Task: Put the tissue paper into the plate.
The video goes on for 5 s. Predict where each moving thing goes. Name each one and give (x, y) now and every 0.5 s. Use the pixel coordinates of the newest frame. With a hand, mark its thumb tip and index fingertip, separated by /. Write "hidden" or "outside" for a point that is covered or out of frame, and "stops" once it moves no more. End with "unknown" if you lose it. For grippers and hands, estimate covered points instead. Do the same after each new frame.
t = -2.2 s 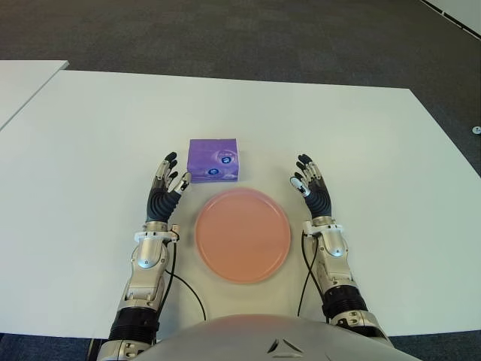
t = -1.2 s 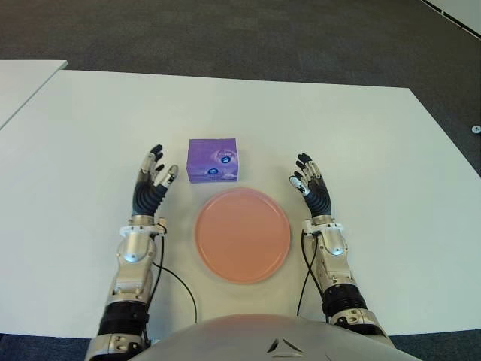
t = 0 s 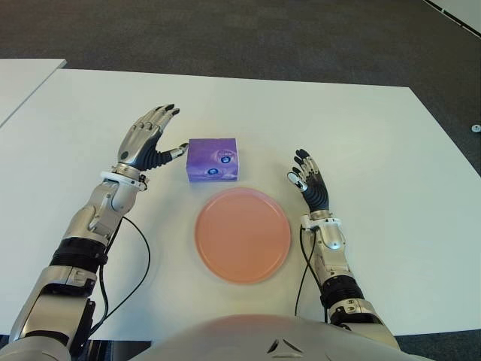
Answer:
left robot hand: (187, 144)/(179, 111) (204, 153)/(203, 119) (216, 171)/(217, 138) (216, 172)/(218, 140) (215, 173)/(220, 142) (214, 174)/(221, 144) (217, 171)/(224, 139) (220, 168)/(228, 134) (222, 167)/(231, 136) (223, 167)/(232, 141) (222, 169)/(231, 143)

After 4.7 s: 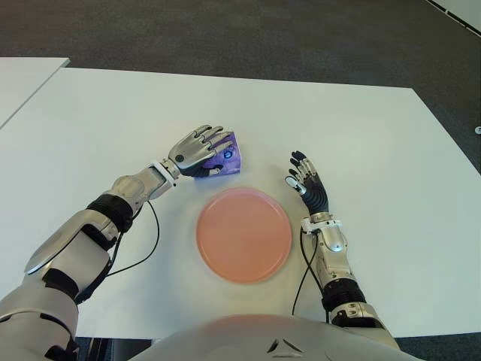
left robot hand: (222, 168)/(232, 143) (222, 170)/(231, 143) (221, 171)/(230, 144) (220, 171)/(228, 143) (219, 167)/(226, 139) (218, 161)/(225, 133) (218, 156)/(224, 127) (217, 151)/(224, 121) (219, 154)/(226, 127) stops
right robot hand: (286, 178)/(296, 151) (285, 178)/(295, 151) (284, 178)/(293, 151) (285, 178)/(292, 151) (285, 179)/(293, 151) (285, 180)/(292, 152) (284, 182)/(291, 154) (283, 183)/(290, 156) (282, 185)/(288, 157) stops

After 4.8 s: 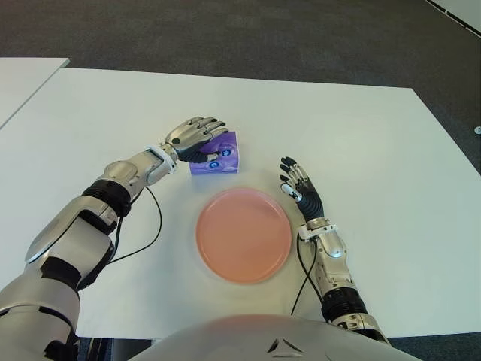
left robot hand: (220, 154)/(228, 130) (221, 150)/(226, 126) (221, 146)/(225, 121) (221, 146)/(224, 121) (220, 151)/(224, 125) (219, 157)/(223, 130) (219, 159)/(224, 131) (220, 159)/(225, 132) (221, 159)/(226, 132) (221, 161)/(227, 134) (221, 166)/(227, 140)
right robot hand: (282, 185)/(286, 158) (282, 186)/(286, 158) (281, 186)/(285, 157) (280, 186)/(284, 157) (279, 187)/(284, 159) (278, 188)/(283, 160) (276, 190)/(281, 161) (274, 193)/(278, 163) stops

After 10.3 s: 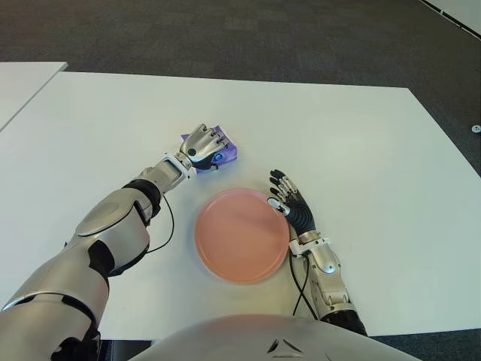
purple tissue pack: (210, 150) (209, 151) (207, 151) (206, 138) (205, 112) (212, 118) (227, 154) (228, 188) (232, 213) stops
left robot hand: (217, 167)/(228, 144) (217, 166)/(223, 142) (216, 165)/(219, 141) (215, 150)/(212, 123) (215, 125)/(207, 92) (223, 137)/(215, 99) (236, 173)/(234, 138) (235, 205)/(241, 174) (242, 235)/(252, 203) (245, 240)/(255, 208) (247, 239)/(255, 207)
right robot hand: (268, 199)/(274, 170) (267, 197)/(273, 168) (267, 195)/(273, 166) (266, 194)/(272, 165) (265, 193)/(271, 163) (265, 190)/(271, 161) (265, 188)/(271, 160) (272, 183)/(282, 158) (278, 181)/(290, 159) (280, 180)/(293, 158) (283, 178)/(295, 157)

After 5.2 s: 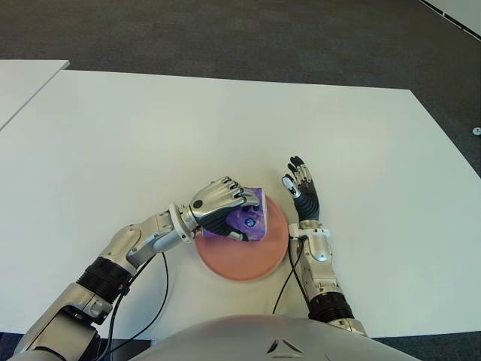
purple tissue pack: (234, 214) (238, 217) (232, 226) (233, 223) stops
left robot hand: (247, 239)/(256, 207) (251, 245)/(263, 206) (247, 251)/(268, 198) (251, 236)/(268, 185) (236, 185)/(246, 137) (174, 142)/(200, 104) (101, 105)/(149, 76) (124, 128)/(142, 96) (157, 172)/(152, 143) (187, 178)/(175, 153) (189, 179)/(176, 159)
right robot hand: (283, 178)/(295, 156) (282, 179)/(294, 157) (279, 180)/(292, 157) (277, 181)/(289, 157) (277, 181)/(291, 158) (276, 182)/(290, 158) stops

